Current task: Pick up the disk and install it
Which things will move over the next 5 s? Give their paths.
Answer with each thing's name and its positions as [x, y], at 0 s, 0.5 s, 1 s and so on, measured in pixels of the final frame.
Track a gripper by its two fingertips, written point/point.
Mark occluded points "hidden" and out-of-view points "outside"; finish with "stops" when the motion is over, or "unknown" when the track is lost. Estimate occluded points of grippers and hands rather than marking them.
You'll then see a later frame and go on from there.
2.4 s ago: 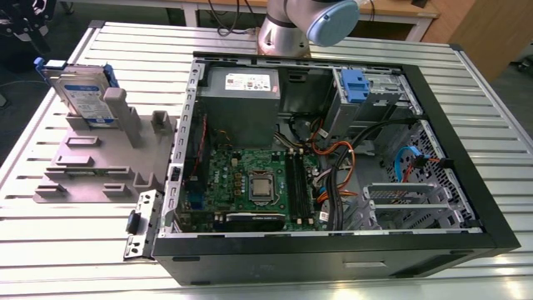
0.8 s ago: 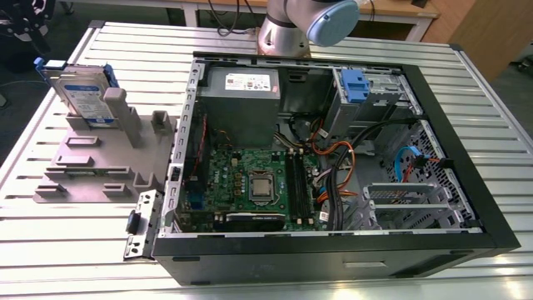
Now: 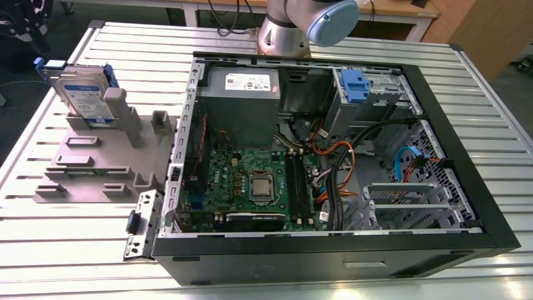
gripper: [45, 50]/[45, 50] [45, 50]/[45, 50] [45, 52]/[44, 52] [45, 53]/[45, 54] [50, 53]/[43, 58] [54, 49]/[40, 61] stops

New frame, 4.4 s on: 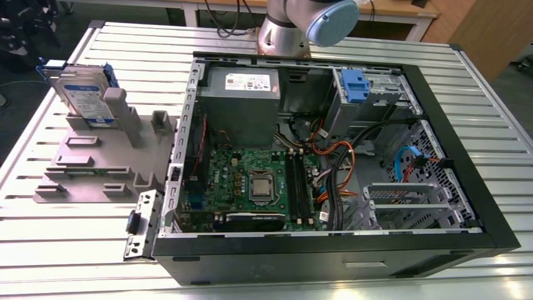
gripper: [56, 47]/[38, 63] [56, 49]/[39, 65] [58, 50]/[42, 66] [59, 53]/[45, 69] [60, 56]/[47, 73] [61, 60]/[49, 77] [63, 64]/[52, 80] [64, 66]/[53, 82] stops

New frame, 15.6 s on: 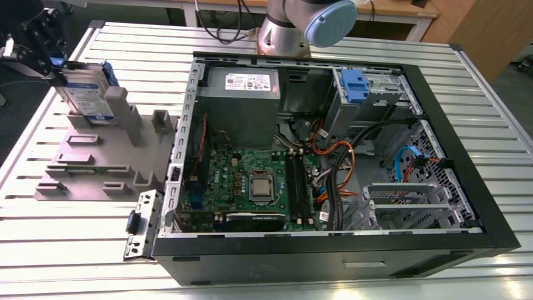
gripper: [67, 74]/[61, 84] [67, 73]/[60, 83] [66, 72]/[60, 82] [66, 71]/[59, 81] [65, 70]/[58, 80] [64, 69]/[57, 79] [63, 68]/[57, 78] stops

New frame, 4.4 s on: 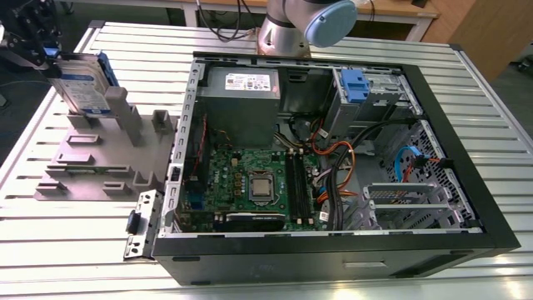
hard disk in blue caddy: [85, 86] [84, 85] [84, 84] [84, 83] [84, 83] [84, 82] [83, 81] [82, 79] stops
gripper: [62, 66]/[55, 76] [61, 65]/[55, 75] [61, 63]/[54, 73] [60, 62]/[53, 73] [60, 62]/[53, 72] [59, 61]/[52, 71] [58, 59]/[51, 70] [57, 58]/[50, 68] [56, 56]/[49, 66] stops

